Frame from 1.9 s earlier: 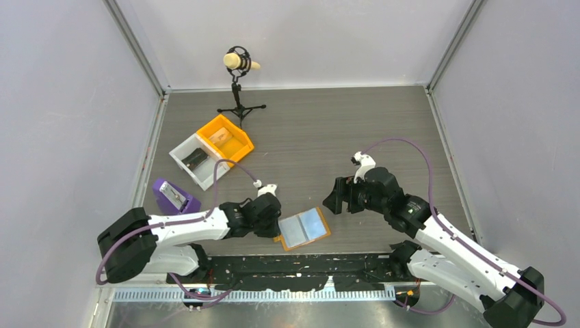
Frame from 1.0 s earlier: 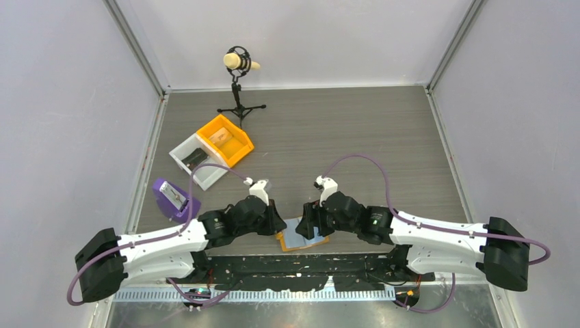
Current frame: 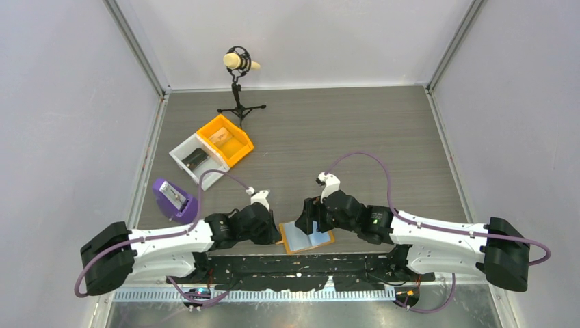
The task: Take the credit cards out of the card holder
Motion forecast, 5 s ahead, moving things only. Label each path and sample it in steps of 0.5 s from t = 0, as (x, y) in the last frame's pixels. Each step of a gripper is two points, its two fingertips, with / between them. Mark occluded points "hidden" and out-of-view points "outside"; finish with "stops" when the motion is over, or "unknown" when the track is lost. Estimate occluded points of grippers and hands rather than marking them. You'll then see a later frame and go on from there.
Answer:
robot's right gripper: (296, 223)/(313, 218) (295, 232)/(311, 225) (294, 235)/(308, 228) (295, 235)/(308, 229) (300, 230)/(315, 224) (290, 239)/(305, 231) (298, 229)/(310, 223) (312, 222)/(324, 218) (303, 221)/(315, 217) (297, 233)/(313, 226) (294, 240)/(309, 232)

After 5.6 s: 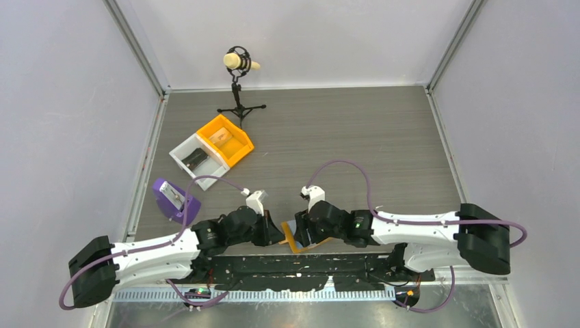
robot's left gripper: (283, 236)/(284, 236) (281, 236)/(281, 236) (279, 238)/(280, 238) (279, 237)/(280, 237) (272, 231)/(275, 231) (273, 227)/(278, 227) (274, 235)/(276, 235) (274, 235)/(276, 235) (277, 235)/(278, 235) stops
robot's right gripper: (295, 237)/(309, 230) (295, 238)/(310, 230) (295, 242)/(307, 235) (311, 232)/(321, 227) (324, 217)/(333, 214) (299, 227)/(303, 225) (296, 231)/(300, 230) (294, 233)/(297, 231) (297, 231)/(297, 231) (304, 224)/(305, 224) (305, 227)/(305, 227)

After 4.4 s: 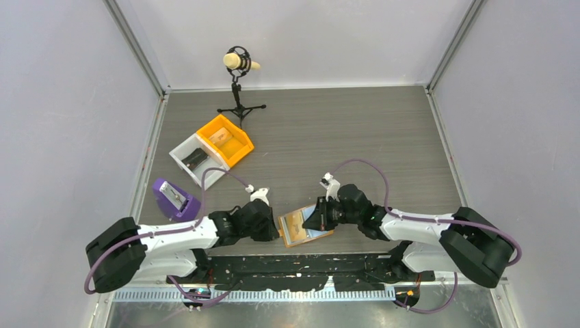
gold credit card: (295, 227) (298, 227) (298, 229) (298, 230) (298, 230) (298, 231) (299, 230) (302, 226) (313, 216) (312, 219) (302, 235)
robot's left gripper: (277, 234)/(278, 234) (279, 233)/(280, 233) (276, 234)/(278, 234) (285, 228)/(287, 228) (286, 231)/(288, 231) (287, 232)/(288, 232) (287, 232)/(288, 233) (286, 232)/(287, 232) (284, 233)/(285, 233) (287, 212)/(298, 213) (282, 213)/(293, 220)
robot's right gripper: (303, 225)/(304, 225) (305, 227)/(305, 227) (307, 226)/(307, 226) (308, 227)/(311, 227) (305, 227)/(308, 228) (304, 228)/(306, 228) (304, 228)/(305, 228) (310, 224)/(310, 224) (319, 218)/(320, 218) (320, 211)/(321, 211) (306, 233)/(306, 233)

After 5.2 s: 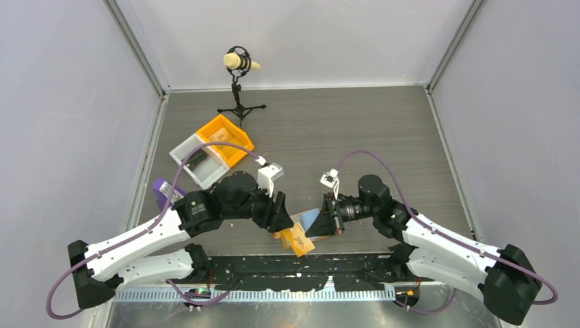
gold credit card: (298, 239) (299, 241) (288, 216) (263, 182) (236, 153) (220, 136) stops
robot's left gripper: (284, 216)/(294, 224) (290, 228)/(292, 230) (285, 214)/(286, 214) (233, 161)/(234, 160) (211, 128)/(211, 127) (210, 123)/(210, 123) (213, 129)/(213, 129) (212, 130)/(213, 130) (212, 131)/(214, 129) (210, 133)/(216, 127) (226, 135)/(235, 130)
robot's right gripper: (306, 234)/(306, 234) (306, 235)/(306, 235) (307, 233)/(309, 224) (308, 226)/(313, 215) (301, 223)/(309, 215) (298, 220)/(306, 212) (298, 220)/(307, 212) (296, 217)/(305, 209) (295, 214)/(305, 206) (300, 218)/(310, 210) (307, 215)/(321, 207)

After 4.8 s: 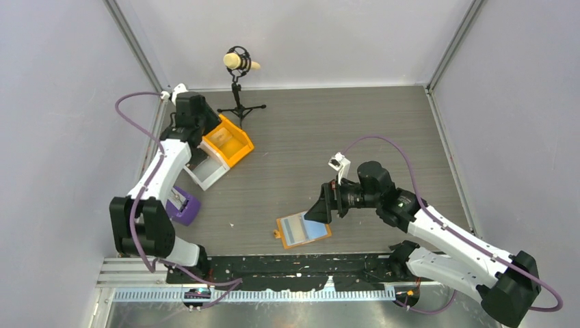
orange card holder with clear sleeves: (304, 228) (304, 228) (304, 228) (304, 228) (309, 227) (315, 225) (318, 223) (319, 223) (318, 224) stops
robot's left gripper: (211, 123)/(219, 117) (250, 188)/(261, 186) (260, 223)/(271, 221) (274, 236)/(283, 235) (284, 234)/(285, 234) (291, 232)/(291, 231) (296, 230)/(297, 230) (297, 230)/(298, 230) (297, 231)/(298, 231) (295, 231)/(296, 231) (292, 232)/(293, 232)
robot's right gripper: (305, 216)/(318, 207) (312, 215)/(328, 207) (316, 217)/(334, 210) (317, 214)/(336, 209) (316, 214)/(335, 210) (304, 230)/(323, 223) (300, 233)/(319, 225) (306, 224)/(325, 216) (303, 228)/(320, 221) (307, 226)/(320, 220) (313, 224)/(327, 218)

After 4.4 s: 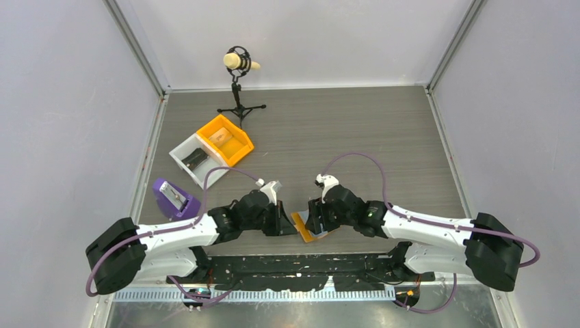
orange card holder with clear sleeves: (315, 224) (314, 225) (313, 226) (311, 227) (310, 227) (310, 227) (310, 227) (310, 227) (309, 228) (304, 229) (304, 229)
robot's left gripper: (295, 231)/(296, 231) (292, 232)/(293, 232) (288, 234)/(289, 234) (287, 234)/(288, 234) (284, 234)/(285, 234) (284, 234)/(285, 234) (284, 234)/(285, 234) (284, 234)/(285, 234) (284, 234)/(285, 234) (269, 222)/(277, 222) (276, 219)/(281, 219)
robot's right gripper: (307, 226)/(320, 220) (313, 224)/(327, 218) (314, 222)/(328, 216) (308, 224)/(324, 217) (308, 224)/(325, 217) (307, 225)/(324, 218) (308, 225)/(326, 218) (307, 225)/(321, 220) (301, 226)/(314, 220) (292, 229)/(303, 223) (298, 221)/(309, 217)

